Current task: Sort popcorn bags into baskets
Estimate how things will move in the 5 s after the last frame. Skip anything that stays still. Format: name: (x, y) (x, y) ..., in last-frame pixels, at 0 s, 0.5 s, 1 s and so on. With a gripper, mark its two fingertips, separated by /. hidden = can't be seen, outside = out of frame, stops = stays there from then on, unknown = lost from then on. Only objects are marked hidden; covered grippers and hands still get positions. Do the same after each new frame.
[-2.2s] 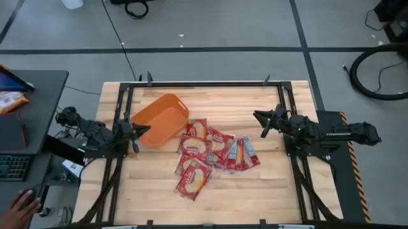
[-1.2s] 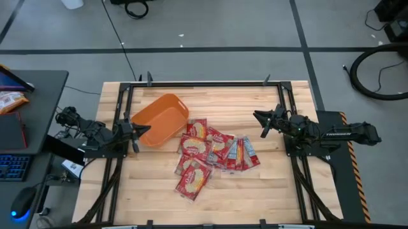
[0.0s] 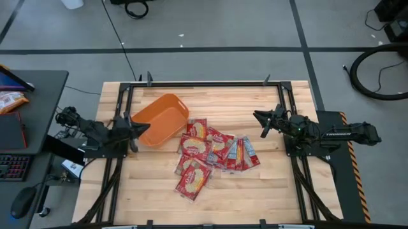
red popcorn bag: (193, 180) (193, 180) (193, 180) (193, 180) (193, 180) (193, 180) (193, 180) (193, 180) (190, 177) (187, 174) (186, 175)
robot's left gripper: (151, 124)/(151, 125) (149, 122)/(149, 123) (164, 137)/(164, 137) (178, 150)/(179, 154) (196, 162)/(197, 168) (192, 178)/(198, 185) (197, 186)/(205, 192) (195, 187)/(204, 191) (186, 182)/(194, 188) (187, 179)/(196, 184) (186, 179)/(193, 184)
robot's right gripper: (253, 113)/(255, 111) (253, 113)/(255, 111) (254, 112)/(255, 110) (252, 115)/(253, 113) (247, 123)/(247, 120) (244, 129)/(245, 126) (243, 133)/(243, 130) (243, 137)/(243, 134) (244, 138)/(243, 135) stops

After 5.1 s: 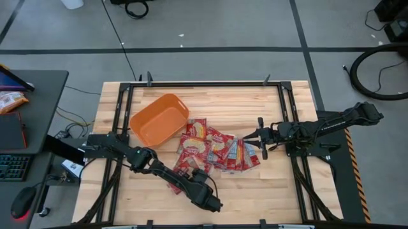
red popcorn bag: (186, 175) (187, 174) (189, 166) (187, 152) (174, 133) (164, 124) (164, 126) (164, 128) stops
robot's left gripper: (185, 178)/(192, 184) (186, 180)/(189, 182) (194, 181)/(194, 181) (201, 156)/(201, 156) (185, 124)/(185, 124) (159, 124)/(160, 124) (158, 124)/(163, 127) (196, 147)/(200, 152) (204, 157)/(207, 164) (224, 145)/(227, 152) (228, 146)/(232, 156)

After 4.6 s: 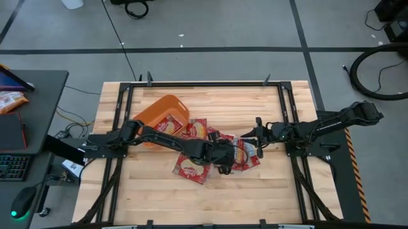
red popcorn bag: (217, 145) (217, 145) (216, 144) (217, 144) (217, 140) (207, 137) (195, 132) (174, 127) (163, 126) stops
robot's left gripper: (228, 146)/(230, 153) (228, 145)/(232, 156) (224, 144)/(228, 153) (225, 147)/(225, 149) (226, 137)/(226, 137) (205, 132)/(205, 133) (199, 130)/(199, 131) (176, 121)/(177, 121) (157, 120)/(158, 121) (153, 124)/(154, 124) (168, 116)/(168, 116)

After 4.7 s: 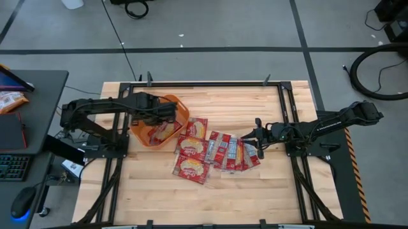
robot's left gripper: (158, 122)/(159, 122) (167, 114)/(168, 114) (169, 111)/(171, 111) (198, 115)/(202, 118) (217, 142)/(220, 147) (218, 156)/(222, 165) (220, 156)/(225, 166) (221, 154)/(225, 163) (217, 156)/(220, 162) (219, 160)/(219, 160) (218, 153)/(218, 153)

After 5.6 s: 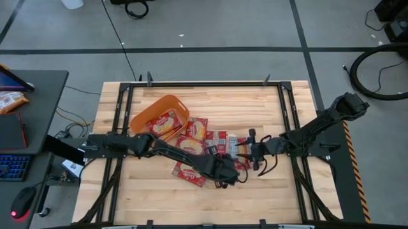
red popcorn bag with blue panels: (237, 153) (237, 153) (237, 153) (235, 152) (231, 153) (231, 153) (229, 152) (228, 152) (228, 151) (227, 150) (220, 149)
red popcorn bag with blue panels: (215, 148) (214, 146) (216, 149) (221, 153) (226, 156) (226, 155) (227, 155) (228, 155) (227, 155) (224, 155) (221, 155)
robot's left gripper: (219, 159)/(222, 166) (214, 157)/(215, 164) (215, 161)/(215, 161) (224, 164)/(224, 164) (230, 167)/(230, 168) (228, 166)/(231, 174) (223, 153)/(227, 163) (227, 149)/(230, 158) (230, 142)/(232, 153) (228, 149)/(229, 152) (211, 146)/(212, 147)
robot's right gripper: (236, 154)/(235, 145) (236, 154)/(235, 145) (236, 158)/(235, 149) (235, 163)/(233, 154) (231, 158)/(229, 153) (229, 154)/(228, 152) (229, 152)/(229, 151) (238, 142)/(238, 141) (240, 146)/(240, 144) (239, 150)/(239, 147) (242, 149)/(242, 142)

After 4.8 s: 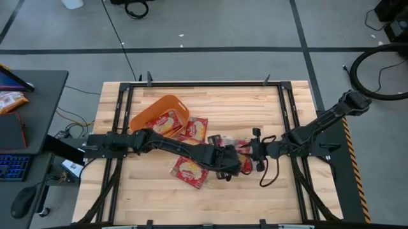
red popcorn bag with blue panels: (225, 151) (212, 146) (182, 136) (164, 133) (155, 132) (155, 130) stops
robot's left gripper: (224, 153)/(224, 154) (200, 147)/(200, 149) (174, 143)/(174, 145) (152, 133)/(152, 134) (144, 126)/(143, 127) (143, 131)/(142, 133) (151, 117)/(148, 119) (167, 104)/(163, 112) (185, 129)/(186, 137) (184, 160)/(183, 169) (181, 172)/(178, 180)
robot's right gripper: (240, 153)/(240, 147) (244, 148)/(244, 142) (243, 150)/(243, 143) (243, 150)/(243, 144) (242, 143)/(242, 137) (236, 143)/(237, 137) (232, 141)/(232, 135) (229, 136)/(230, 130) stops

